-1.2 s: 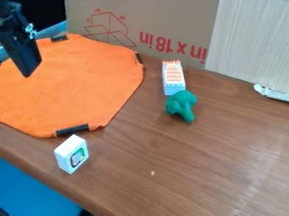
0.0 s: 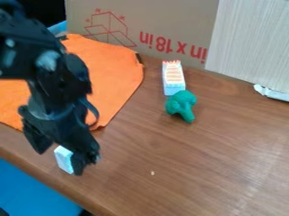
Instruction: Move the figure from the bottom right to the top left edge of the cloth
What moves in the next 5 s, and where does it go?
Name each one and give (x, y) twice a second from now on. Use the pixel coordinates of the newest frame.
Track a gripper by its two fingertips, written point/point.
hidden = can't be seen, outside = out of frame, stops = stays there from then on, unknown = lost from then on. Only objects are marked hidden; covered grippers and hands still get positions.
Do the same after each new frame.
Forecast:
white picture block: (72, 154) (72, 154) (72, 154) (76, 142) (82, 108) (85, 76) (78, 62) (69, 51) (60, 47) (57, 48) (56, 47)
black robot gripper: (40, 152)/(79, 174) (48, 152)/(82, 173) (51, 154)/(77, 169) (58, 143)/(77, 152) (67, 112)/(86, 116) (72, 80)/(91, 82) (68, 66)/(86, 66) (60, 56)/(77, 54) (51, 51)/(68, 50) (49, 52)/(65, 50) (47, 51)/(64, 49)

